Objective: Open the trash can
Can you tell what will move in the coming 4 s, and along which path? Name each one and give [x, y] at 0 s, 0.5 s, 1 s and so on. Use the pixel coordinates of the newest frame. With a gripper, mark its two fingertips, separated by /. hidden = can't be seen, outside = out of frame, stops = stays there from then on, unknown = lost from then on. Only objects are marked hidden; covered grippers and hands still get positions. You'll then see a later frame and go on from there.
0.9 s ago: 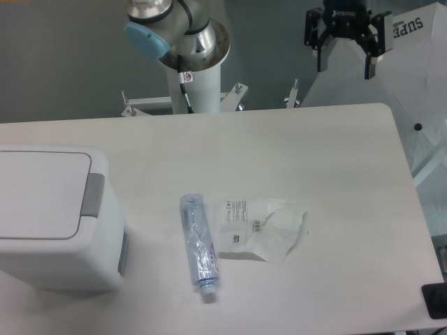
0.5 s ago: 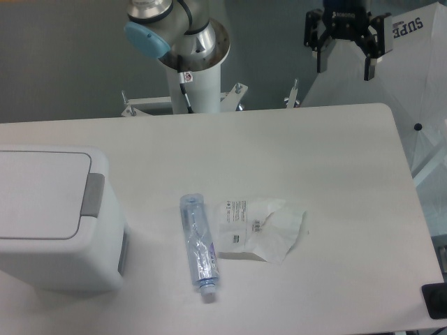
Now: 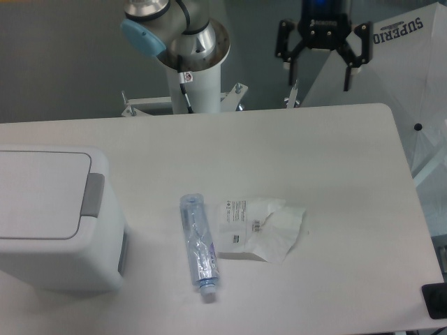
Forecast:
gripper: [343, 96]/[293, 92] [303, 114]/[248, 109] [234, 148]/[180, 137] [198, 180]/[143, 166] [173, 205]/[120, 190] [157, 221]/[104, 205] [152, 225]/[100, 208] stops

